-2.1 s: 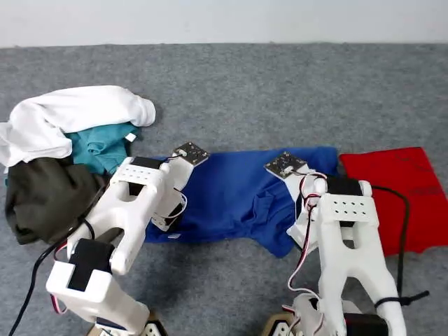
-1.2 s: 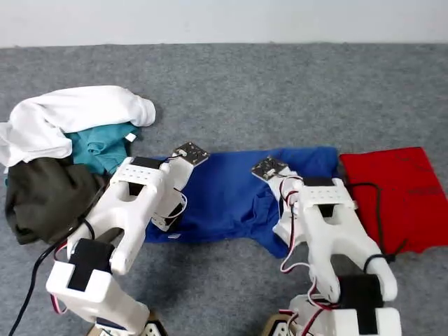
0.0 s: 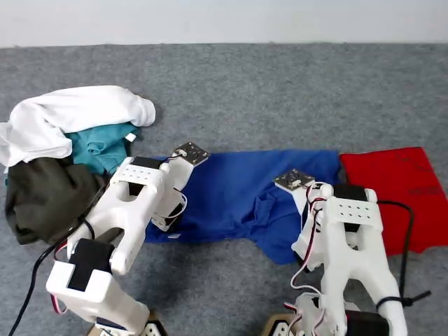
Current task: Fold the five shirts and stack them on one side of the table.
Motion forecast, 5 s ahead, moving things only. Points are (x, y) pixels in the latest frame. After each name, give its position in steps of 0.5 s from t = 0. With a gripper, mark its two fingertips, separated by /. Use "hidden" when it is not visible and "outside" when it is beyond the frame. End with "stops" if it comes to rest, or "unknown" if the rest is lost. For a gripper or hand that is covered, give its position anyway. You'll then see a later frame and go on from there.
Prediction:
right gripper: (304, 265)/(313, 260) (306, 253)/(323, 246) (304, 263)/(325, 254) (307, 271)/(319, 265) (312, 257)/(319, 253) (316, 226)/(323, 222) (318, 201)/(324, 197) (314, 195)/(321, 191) (307, 198)/(316, 193) (307, 185)/(328, 175) (305, 236)/(325, 226)

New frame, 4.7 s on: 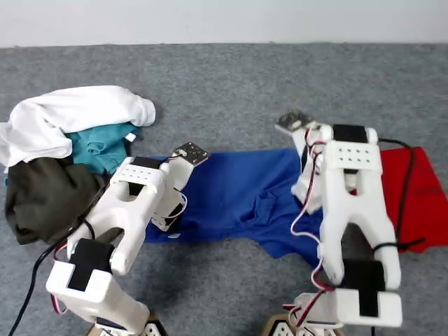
right gripper: (307, 207)/(328, 196) (303, 255)/(324, 246) (318, 269)/(337, 262) (319, 269)/(330, 264) (319, 269)/(326, 265) (315, 248)/(321, 244) (314, 216)/(320, 213) (316, 195)/(322, 192) (321, 181)/(332, 178) (327, 222)/(346, 213) (317, 248)/(332, 236)

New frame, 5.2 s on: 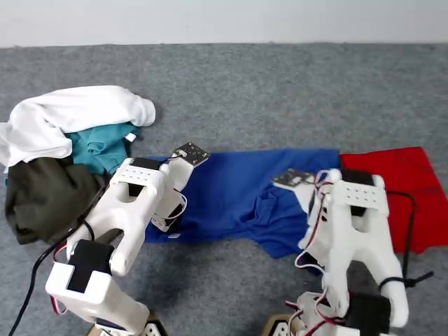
right gripper: (313, 258)/(327, 245) (276, 263)/(286, 243) (275, 259)/(282, 243) (273, 254)/(279, 244) (270, 258)/(273, 251) (269, 244)/(272, 237) (266, 213)/(268, 205) (259, 190)/(263, 175) (299, 209)/(307, 190) (317, 284)/(323, 263) (342, 291)/(346, 270)

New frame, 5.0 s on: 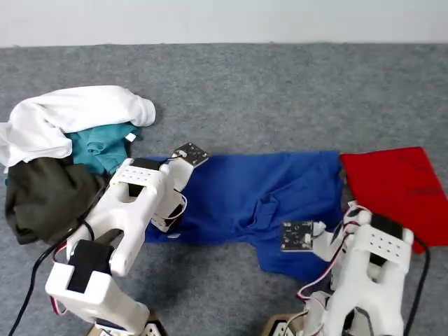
blue shirt: (239, 205) (239, 205) (239, 205) (239, 205) (239, 205) (239, 205) (239, 205) (236, 202) (234, 198) stops
right gripper: (342, 291)/(346, 270) (338, 289)/(339, 268) (327, 282)/(326, 272) (327, 277)/(326, 264) (325, 278)/(325, 263) (318, 286)/(319, 273) (318, 274)/(319, 267) (322, 244)/(324, 237) (320, 212)/(322, 205) (316, 198)/(318, 191) (313, 189)/(315, 182)

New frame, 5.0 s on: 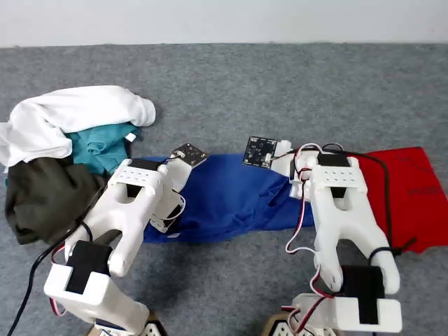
left gripper: (173, 226)/(167, 222) (173, 226)/(167, 222) (173, 226)/(167, 222) (173, 226)/(167, 222) (173, 226)/(167, 222) (173, 228)/(166, 223) (153, 211)/(140, 208) (142, 200)/(120, 199) (160, 205)/(120, 210) (141, 199)/(103, 205) (121, 208)/(85, 221)
right gripper: (313, 189)/(315, 182) (313, 181)/(324, 167) (306, 190)/(319, 174) (290, 204)/(302, 187) (286, 197)/(298, 181) (316, 173)/(333, 158) (327, 195)/(343, 182) (335, 212)/(352, 201) stops

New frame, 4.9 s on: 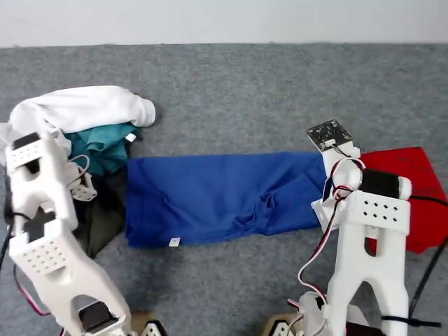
blue shirt: (232, 196) (231, 196) (230, 196) (230, 197) (214, 197) (199, 197) (189, 197) (205, 197) (218, 196) (225, 196) (232, 195)
dark olive shirt: (59, 202) (52, 205) (44, 207) (36, 209) stops
teal shirt: (98, 148) (95, 150) (91, 151) (87, 153) stops
left gripper: (119, 209)/(83, 221) (131, 208)/(95, 218) (143, 207)/(108, 215) (155, 207)/(120, 211) (132, 203)/(108, 206) (110, 199)/(95, 200) (100, 193)/(94, 193) (144, 178)/(138, 176) (198, 179)/(192, 175) (234, 183)/(229, 178) (262, 181)/(257, 176)
right gripper: (335, 212)/(352, 201) (334, 214)/(351, 203) (333, 216)/(350, 205) (333, 218)/(349, 207) (331, 220)/(348, 209) (330, 223)/(347, 212) (329, 225)/(346, 214) (329, 225)/(346, 214) (329, 227)/(345, 215) (327, 231)/(344, 220) (327, 231)/(344, 220)

